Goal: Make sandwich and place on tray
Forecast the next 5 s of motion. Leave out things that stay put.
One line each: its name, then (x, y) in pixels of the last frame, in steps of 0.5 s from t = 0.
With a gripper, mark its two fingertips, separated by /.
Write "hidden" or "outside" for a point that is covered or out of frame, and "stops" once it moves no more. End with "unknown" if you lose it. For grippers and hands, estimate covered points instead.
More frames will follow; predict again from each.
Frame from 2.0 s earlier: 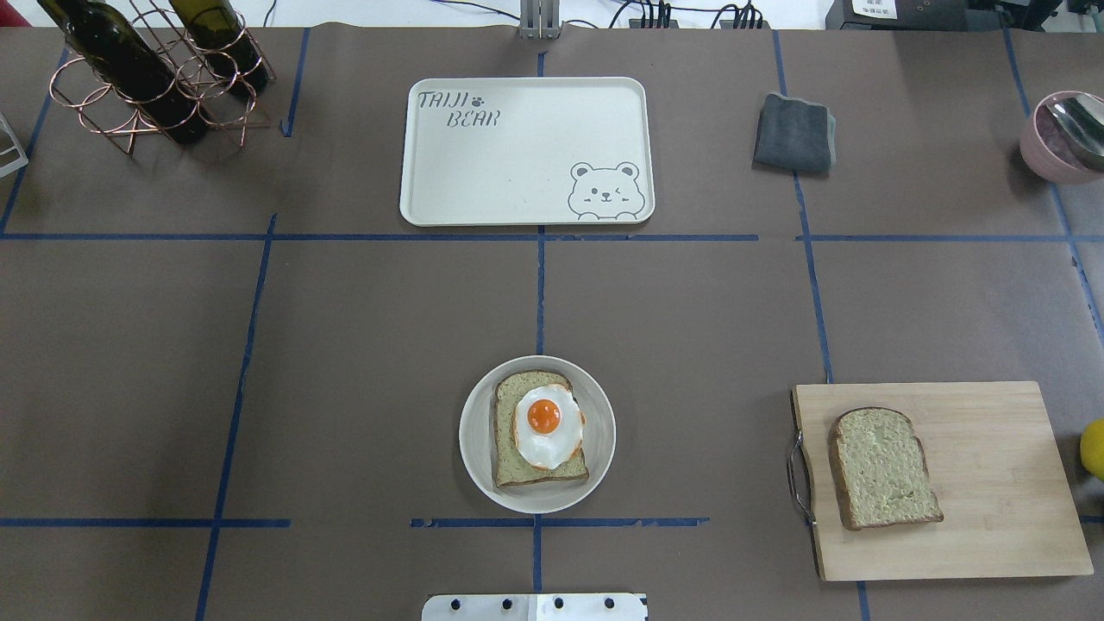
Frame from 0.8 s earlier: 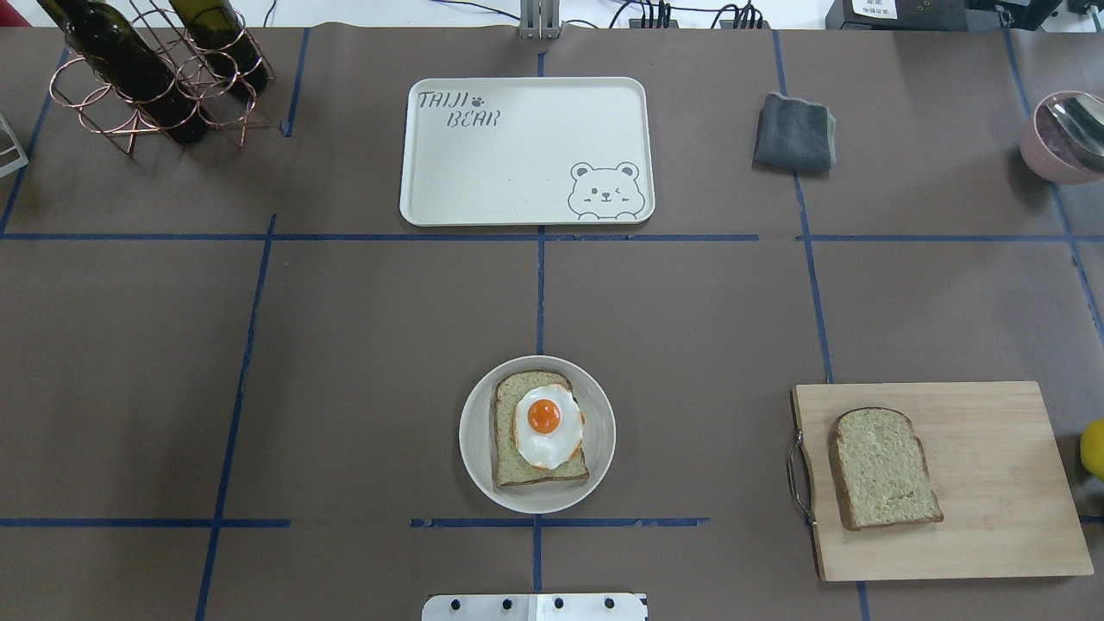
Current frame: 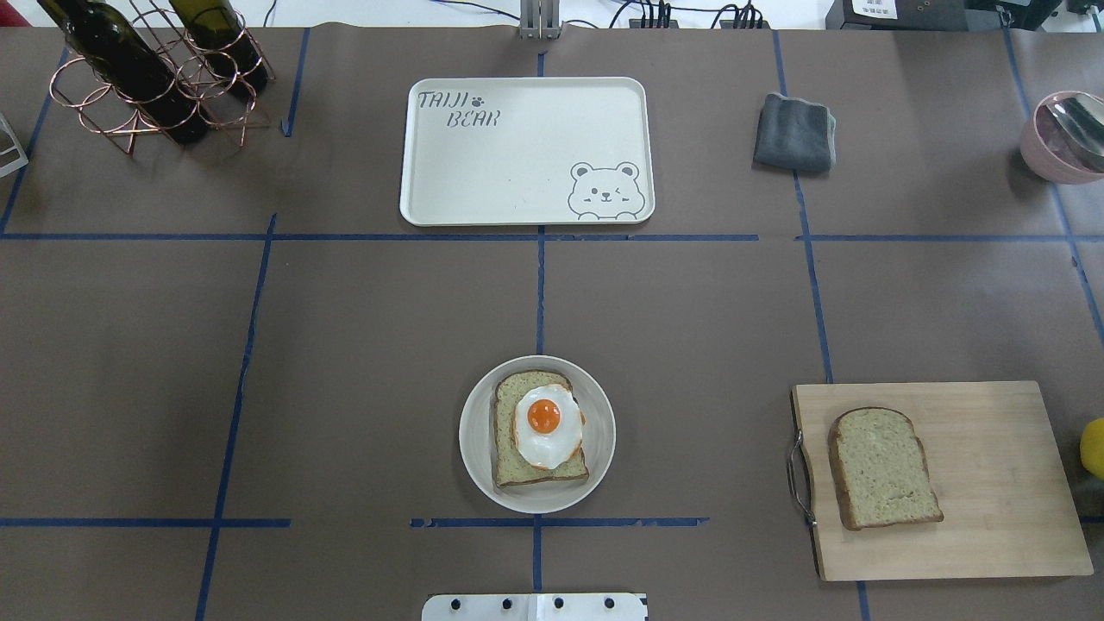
plain bread slice: (883, 467) (883, 467) (883, 467) (883, 467) (883, 467) (883, 467) (883, 467) (886, 467) (890, 470) (881, 472) (849, 468)
robot's right gripper: outside (999, 275)/(1062, 273) (920, 338)/(983, 339) (906, 397)/(966, 397) (915, 425)/(964, 425) (903, 440)/(941, 439) (901, 449)/(932, 448) (901, 455)/(927, 454) (910, 456)/(916, 456) (905, 455)/(910, 455) (878, 450)/(882, 450)

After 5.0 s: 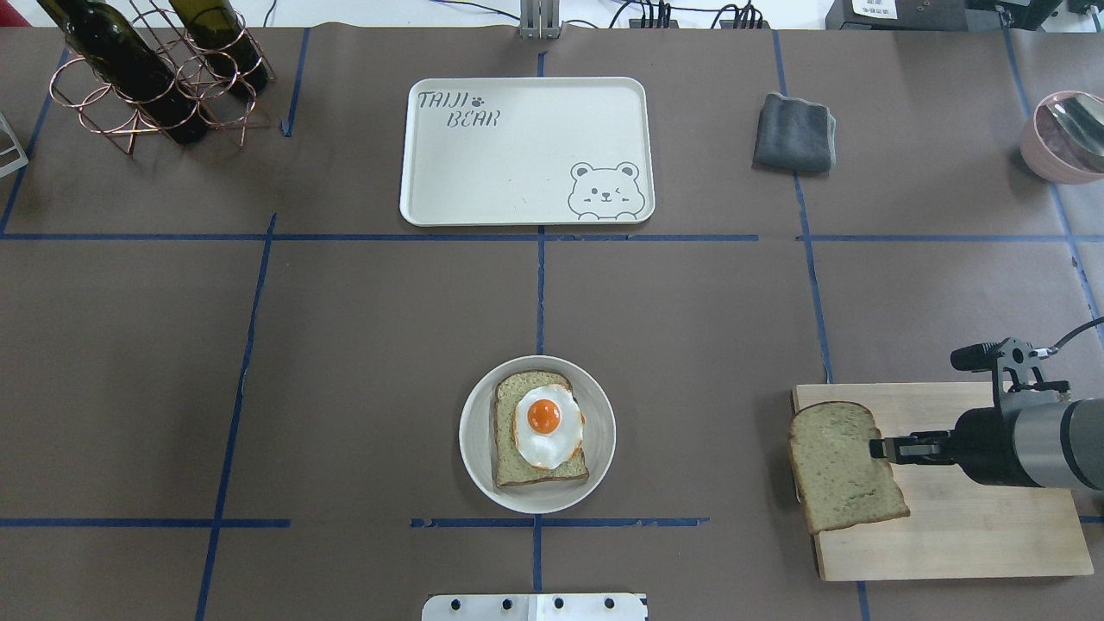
plain bread slice: (845, 467) (725, 426) (597, 398) (536, 409) stops
robot's left gripper: outside outside outside outside outside outside outside outside/(19, 179) (169, 255)/(233, 252) (349, 352)/(414, 340) (402, 419)/(464, 406)
robot's right gripper: (870, 448)/(874, 448) (754, 410)/(758, 411) (612, 384)/(617, 385) (566, 398)/(570, 399) (567, 404)/(574, 405) (554, 389)/(597, 396) (610, 326)/(676, 330) (767, 251)/(832, 241) (1020, 249)/(1078, 225) outside outside

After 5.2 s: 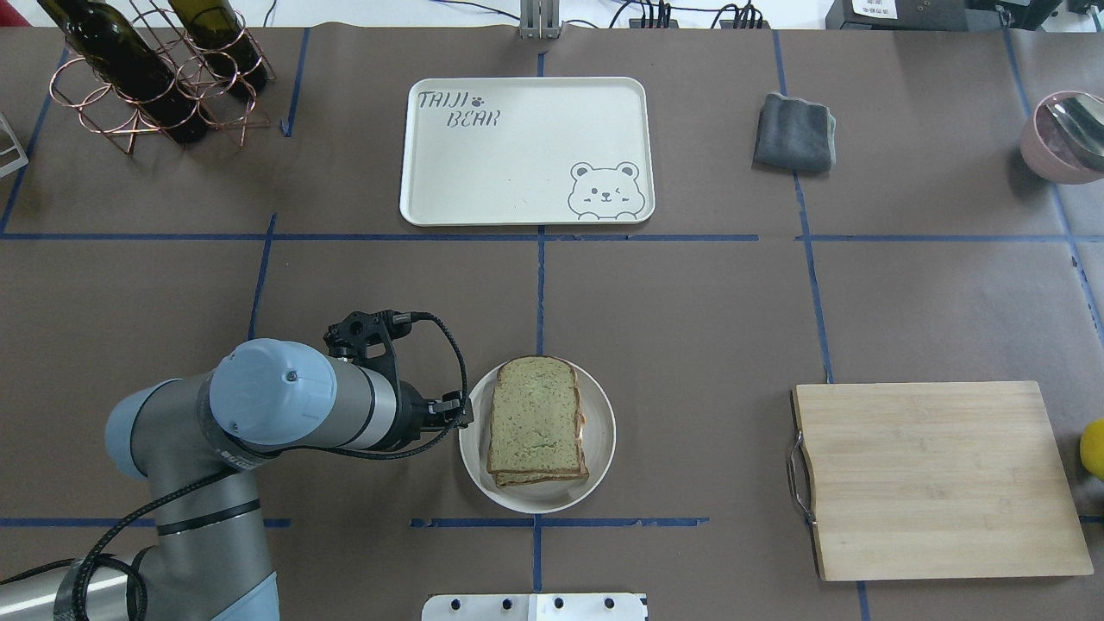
plain bread slice: (535, 417) (535, 417) (535, 417) (535, 417) (536, 416) (537, 415) (539, 411) (538, 392) (532, 329) (526, 266) (527, 193)
round white plate: (536, 435) (536, 435) (536, 435) (536, 435) (537, 435) (539, 434) (540, 431) (540, 412) (534, 348) (528, 284) (528, 206)
bread slice with egg topping: (538, 430) (538, 430) (538, 430) (538, 430) (539, 430) (540, 429) (542, 426) (542, 407) (535, 343) (528, 279) (529, 203)
robot's left gripper: (415, 429)/(467, 417) (439, 429)/(470, 422) (450, 428)/(480, 421) (458, 427)/(478, 423) (463, 427)/(474, 424) (463, 430)/(475, 428) (464, 435)/(475, 432) (471, 433)/(474, 433) (480, 406)/(482, 406) (454, 303)/(457, 302) (448, 211)/(451, 210)

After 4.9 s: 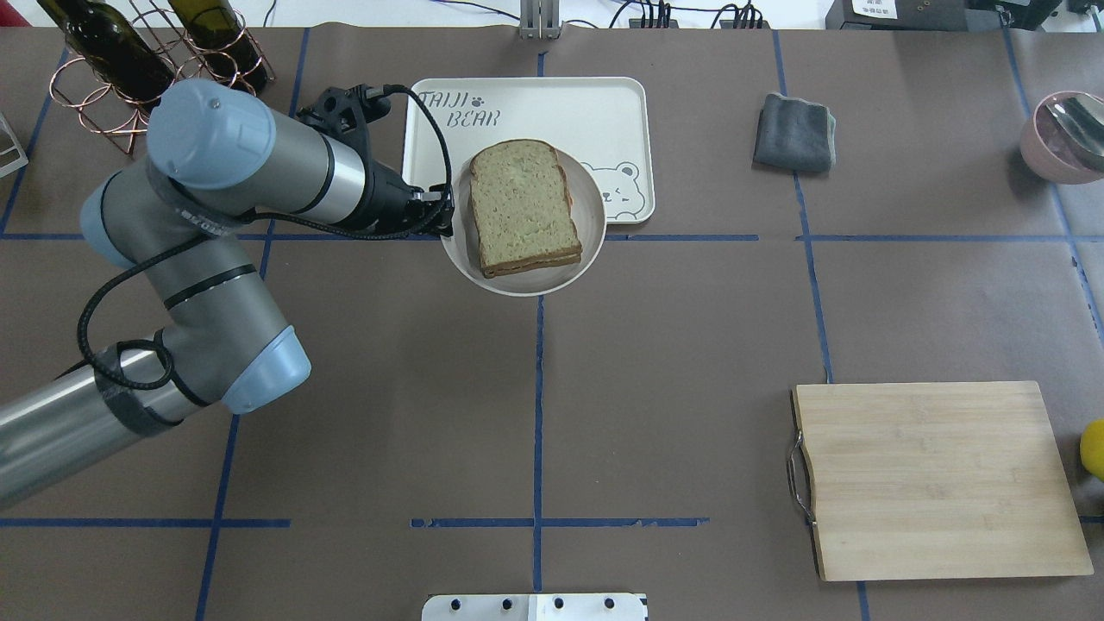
plain bread slice: (523, 205) (544, 142) (548, 112) (534, 114) (528, 116) stops
round white plate: (523, 219) (545, 156) (546, 128) (533, 131) (526, 136) stops
bread slice with egg topping: (524, 216) (546, 154) (548, 126) (535, 129) stops
robot's left gripper: (446, 226)/(449, 226) (471, 160)/(473, 160) (475, 133)/(477, 132) (463, 135)/(465, 135) (459, 136)/(471, 132) (445, 133)/(493, 120) (427, 134)/(482, 122) (315, 162)/(376, 163) (90, 167)/(155, 185) outside outside

